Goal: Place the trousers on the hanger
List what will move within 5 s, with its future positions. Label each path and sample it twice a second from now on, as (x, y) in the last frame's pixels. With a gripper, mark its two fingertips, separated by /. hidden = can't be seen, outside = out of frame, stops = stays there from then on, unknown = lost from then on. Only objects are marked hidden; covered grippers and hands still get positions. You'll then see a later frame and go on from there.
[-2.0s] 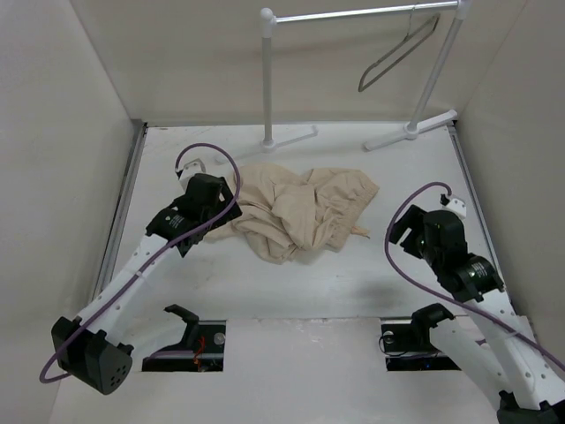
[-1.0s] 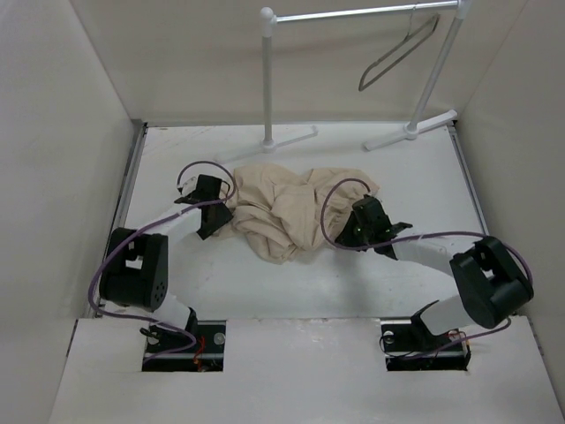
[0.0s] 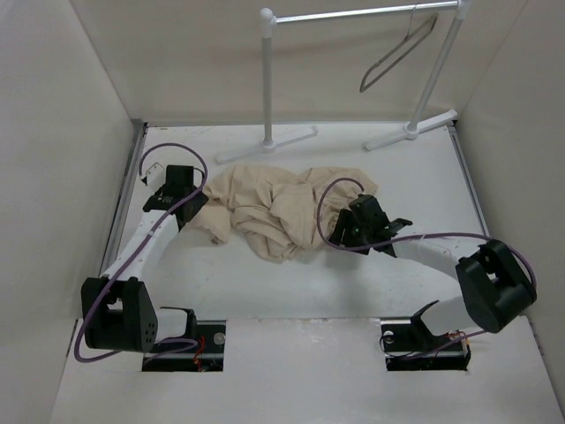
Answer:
beige trousers: (284, 210) (283, 209) (278, 204) (284, 205) (294, 209) (300, 208) (271, 206) (264, 230) (262, 231) (260, 224) (261, 204)
robot's left gripper: (185, 215)/(199, 201) (231, 241)/(252, 230) (240, 208)/(242, 206) (191, 188)/(195, 184) (249, 237)/(260, 231) (215, 200)/(216, 198) (160, 173)/(162, 171) (174, 243)/(189, 231) (199, 185)/(210, 174) (198, 179)/(199, 177) (122, 76)/(124, 73)
robot's right gripper: (330, 242)/(346, 247) (337, 233)/(337, 233) (370, 194)/(370, 194) (397, 194)/(397, 194) (396, 196)/(396, 196) (411, 189)/(411, 189) (421, 182)/(421, 182) (421, 213)/(421, 213) (409, 212)/(409, 212) (408, 222)/(408, 222) (422, 170)/(422, 170)

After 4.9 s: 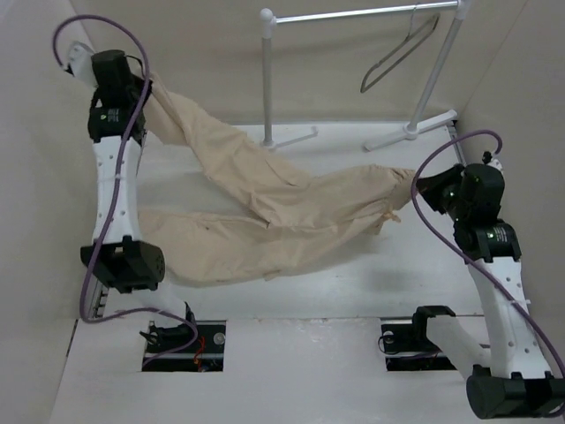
beige trousers: (260, 202) (263, 209) (263, 217) (262, 219) (261, 218) (260, 213) (260, 218) stops
robot's left gripper: (142, 87)/(144, 84) (146, 186)/(148, 183) (139, 189)/(145, 174) (166, 195)/(173, 181) (169, 189)/(170, 187) (145, 135)/(147, 132) (149, 213)/(150, 209) (156, 187)/(162, 172) (217, 250)/(231, 240) (203, 253)/(213, 242) (194, 248)/(203, 236)
robot's right gripper: (419, 180)/(419, 180) (417, 205)/(417, 205) (417, 199)/(417, 199) (406, 217)/(406, 217) (406, 217)/(406, 217) (407, 207)/(407, 207) (408, 213)/(408, 213) (422, 184)/(432, 201) (409, 211)/(420, 224) (406, 207)/(406, 207) (407, 174)/(407, 175)

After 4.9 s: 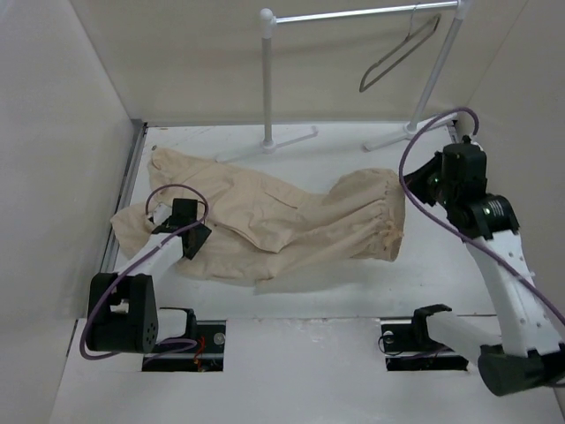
beige trousers: (258, 220) (257, 221) (256, 222) (256, 219) (258, 216) (258, 216) (258, 216) (259, 216) (259, 216) (260, 215) (268, 214)
robot's left gripper: (195, 248)/(204, 236) (194, 252)/(205, 241) (217, 198)/(229, 187) (226, 188)/(234, 181) (215, 180)/(223, 170) (247, 189)/(258, 179) (217, 215)/(228, 204) (169, 209)/(178, 194) (176, 204)/(185, 190) (174, 216)/(183, 201) (166, 208)/(175, 193)
robot's right gripper: (404, 178)/(404, 178) (419, 174)/(431, 190) (394, 253)/(403, 264) (395, 257)/(395, 257) (417, 243)/(425, 261) (400, 193)/(410, 205) (402, 202)/(402, 202) (437, 163)/(445, 176) (402, 194)/(412, 205) (401, 201)/(401, 201) (440, 170)/(444, 178)

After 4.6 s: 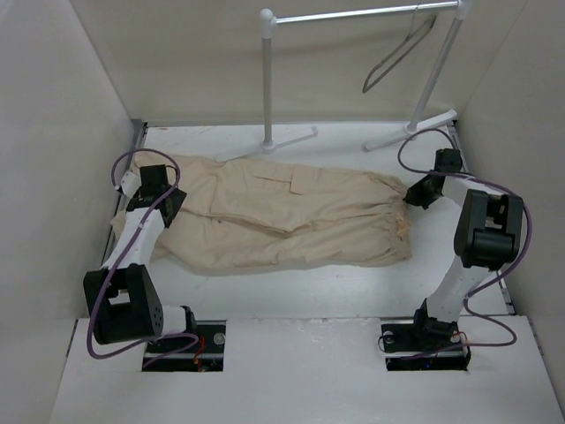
beige trousers: (260, 215) (270, 214) (280, 213) stops
robot's left gripper: (171, 215)/(179, 200) (162, 202)/(172, 189) (171, 198)/(183, 189) (149, 204)/(150, 203) (129, 242)/(135, 227) (173, 294)/(177, 277) (181, 277)/(181, 272) (149, 260)/(149, 256) (104, 245)/(105, 240) (127, 239)/(128, 235) (128, 231)/(129, 227)
robot's right gripper: (407, 201)/(407, 201) (440, 160)/(449, 175) (378, 172)/(391, 184) (342, 207)/(357, 216) (348, 223)/(352, 225) (335, 242)/(342, 244) (332, 246)/(341, 249) (347, 236)/(360, 242) (381, 229)/(395, 241) (413, 247)/(420, 257) (423, 240)/(427, 247)

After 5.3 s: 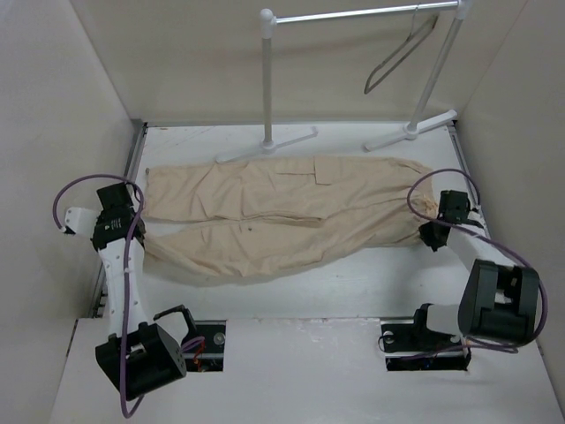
beige trousers: (283, 213) (284, 204) (284, 194) (284, 188) (284, 188) (284, 188) (280, 202) (276, 221) (274, 225) stops
robot's left gripper: (126, 236)/(127, 232) (107, 209)/(108, 205) (110, 162)/(112, 159) (124, 155)/(127, 151) (145, 189)/(157, 175) (158, 221)/(166, 204) (155, 224)/(155, 222) (128, 245)/(133, 232) (168, 207)/(178, 193) (155, 239)/(161, 224) (180, 215)/(188, 200)
robot's right gripper: (425, 238)/(425, 238) (440, 219)/(440, 219) (430, 158)/(430, 158) (415, 148)/(418, 153) (419, 173)/(426, 184) (414, 193)/(418, 201) (420, 207)/(420, 207) (417, 237)/(424, 255) (416, 186)/(417, 188) (413, 203)/(415, 206) (433, 227)/(441, 248)

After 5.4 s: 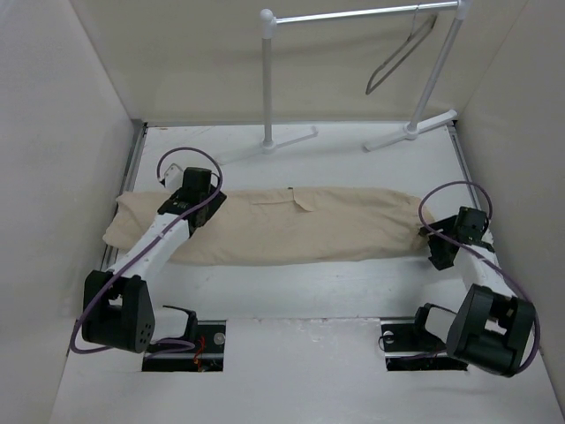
beige trousers: (273, 225) (277, 224) (303, 224) (315, 223) (280, 224) (248, 226) (249, 226) (247, 227) (242, 230) stops
robot's left gripper: (208, 210)/(219, 197) (203, 215)/(214, 202) (193, 219)/(199, 211) (173, 248)/(180, 238) (156, 222)/(162, 209) (127, 215)/(131, 201) (185, 223)/(193, 212) (171, 244)/(177, 232) (200, 223)/(209, 213) (201, 254)/(210, 245) (200, 229)/(210, 218)
robot's right gripper: (422, 234)/(431, 256) (426, 229)/(426, 230) (483, 177)/(483, 179) (430, 179)/(430, 180) (276, 159)/(277, 159) (182, 202)/(203, 206) (264, 133)/(266, 133) (348, 133)/(349, 134) (321, 219)/(321, 219) (309, 250)/(309, 250) (319, 202)/(333, 208)

